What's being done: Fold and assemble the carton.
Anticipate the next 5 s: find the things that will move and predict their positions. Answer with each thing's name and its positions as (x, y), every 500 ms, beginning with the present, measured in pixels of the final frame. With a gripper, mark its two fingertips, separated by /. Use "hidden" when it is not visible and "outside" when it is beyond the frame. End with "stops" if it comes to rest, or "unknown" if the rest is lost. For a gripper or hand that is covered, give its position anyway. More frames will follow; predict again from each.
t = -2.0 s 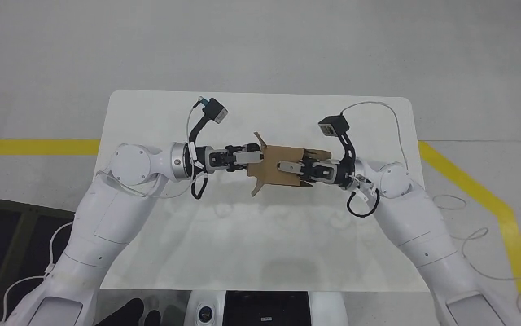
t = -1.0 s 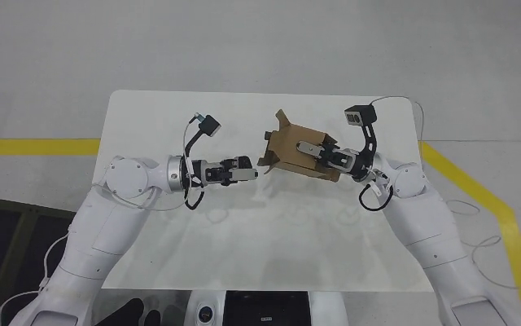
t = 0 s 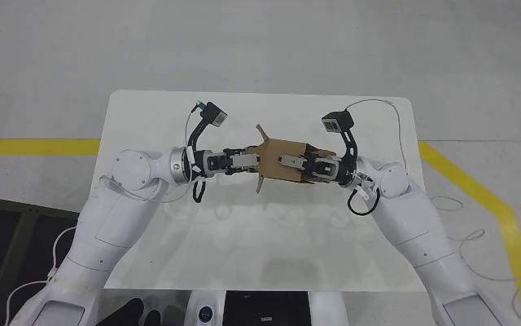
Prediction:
brown cardboard carton: (286, 161) (291, 155) (305, 140) (298, 144) (286, 158) (284, 159) (287, 169) (274, 180) (281, 171) (282, 167) (281, 163)
robot's left gripper: (262, 158)/(256, 158) (260, 156)/(254, 156) (260, 164)/(257, 167) (263, 160)/(260, 161) (262, 157)/(257, 160) (265, 159)/(260, 164) (245, 143)/(241, 143) (253, 151)/(251, 152) (257, 156)/(254, 158) (253, 152)/(252, 156) (257, 154)/(257, 157)
robot's right gripper: (279, 159)/(279, 159) (281, 156)/(281, 156) (303, 135)/(302, 135) (293, 143)/(292, 143) (278, 156)/(278, 156) (276, 158)/(276, 158) (280, 168)/(280, 168) (269, 181)/(268, 181) (271, 170)/(271, 170) (276, 161)/(276, 161) (274, 158)/(274, 158)

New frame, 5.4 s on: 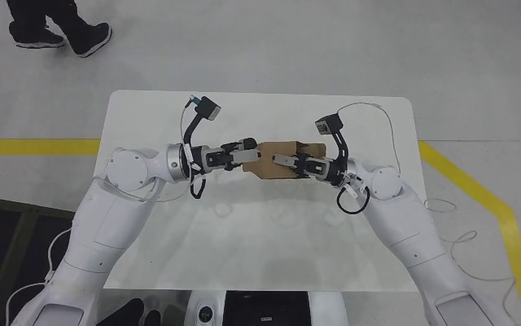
brown cardboard carton: (281, 160) (292, 153) (297, 149) (294, 149) (293, 150) (294, 148) (294, 145) (298, 142) (304, 142) (303, 146) (297, 149)
robot's left gripper: (257, 150)/(257, 154) (243, 142)/(240, 145) (255, 146)/(260, 153) (250, 142)/(263, 148) (251, 146)/(264, 152) (252, 146)/(262, 153) (254, 146)/(266, 154) (255, 143)/(268, 151) (234, 149)/(254, 159) (243, 149)/(268, 159) (252, 149)/(278, 160)
robot's right gripper: (273, 158)/(273, 158) (289, 145)/(289, 145) (286, 145)/(286, 145) (282, 146)/(282, 146) (278, 147)/(278, 147) (280, 145)/(280, 145) (281, 142)/(281, 142) (281, 140)/(281, 140) (301, 136)/(301, 136) (296, 143)/(296, 143) (290, 145)/(290, 145)

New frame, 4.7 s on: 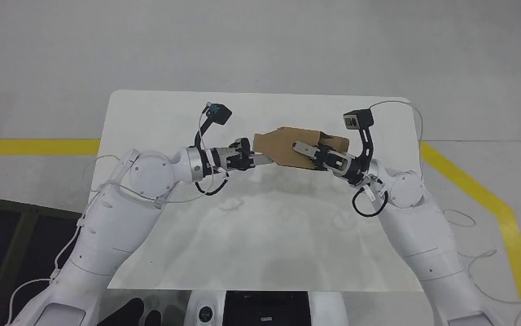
robot's left gripper: (248, 148)/(273, 158) (253, 150)/(279, 160) (252, 150)/(276, 158) (253, 150)/(277, 158) (236, 142)/(258, 146) (248, 144)/(271, 150) (239, 140)/(261, 143) (229, 133)/(252, 142) (233, 135)/(260, 138) (242, 139)/(268, 144) (244, 141)/(268, 145)
robot's right gripper: (293, 145)/(293, 145) (289, 146)/(289, 146) (286, 147)/(285, 146) (287, 144)/(286, 144) (295, 145)/(295, 145) (286, 148)/(286, 148) (287, 145)/(287, 145) (290, 143)/(290, 143) (288, 145)/(288, 145) (283, 145)/(283, 145) (280, 147)/(280, 146)

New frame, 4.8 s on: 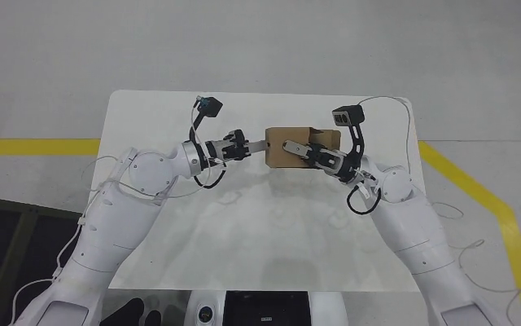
brown cardboard carton: (296, 148) (291, 150) (291, 150) (290, 151) (290, 152) (289, 152) (288, 152) (287, 152) (286, 152) stops
robot's left gripper: (243, 139)/(267, 144) (248, 141)/(272, 146) (249, 146)/(270, 151) (252, 146)/(267, 152) (258, 145)/(270, 152) (260, 144)/(272, 150) (254, 148)/(261, 155) (247, 149)/(251, 157) (236, 142)/(235, 149) (245, 146)/(250, 152) (258, 148)/(263, 156)
robot's right gripper: (283, 144)/(283, 144) (279, 147)/(279, 147) (281, 147)/(281, 147) (281, 149)/(281, 148) (280, 151)/(280, 151) (281, 150)/(280, 150) (280, 150)/(280, 150) (280, 150)/(280, 150) (280, 150)/(280, 150) (279, 151)/(279, 150) (276, 152)/(275, 152)

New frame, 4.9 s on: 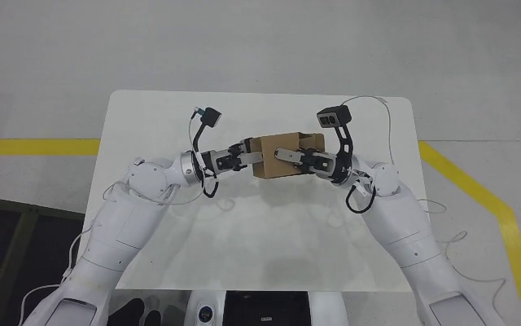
brown cardboard carton: (282, 155) (282, 155) (288, 154) (284, 163) (283, 168) (284, 172) (284, 177) (285, 176) (286, 175) stops
robot's left gripper: (257, 147)/(261, 156) (259, 147)/(264, 155) (251, 143)/(256, 151) (234, 140)/(251, 170) (225, 148)/(247, 195) (225, 148)/(242, 197) (243, 147)/(261, 194) (253, 147)/(269, 195) (251, 141)/(264, 190) (257, 142)/(271, 190) (258, 142)/(274, 189)
robot's right gripper: (275, 153)/(275, 153) (275, 153)/(275, 153) (280, 151)/(279, 151) (270, 161)/(270, 161) (268, 164)/(268, 165) (274, 165)/(274, 175) (280, 167)/(275, 180) (286, 165)/(282, 177) (280, 160)/(279, 172) (291, 161)/(290, 171) (312, 167)/(310, 174)

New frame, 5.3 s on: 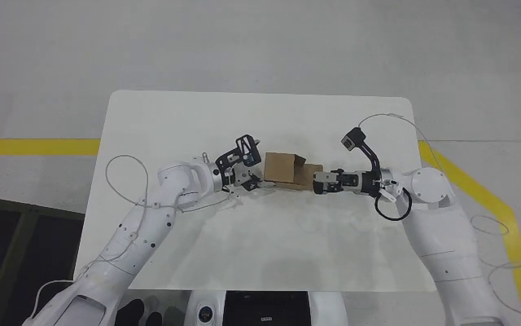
robot's left gripper: (255, 142)/(274, 186) (255, 142)/(274, 187) (256, 137)/(268, 184) (268, 140)/(275, 187) (273, 146)/(278, 193) (271, 140)/(280, 186) (273, 143)/(282, 189) stops
robot's right gripper: (316, 176)/(310, 182) (316, 177)/(310, 182) (314, 185)/(307, 192) (305, 186)/(300, 199) (300, 182)/(295, 189) (320, 171)/(312, 179) (313, 164)/(304, 173) (300, 160)/(291, 171) (300, 157)/(289, 170) (324, 154)/(311, 165) (308, 152)/(303, 163)

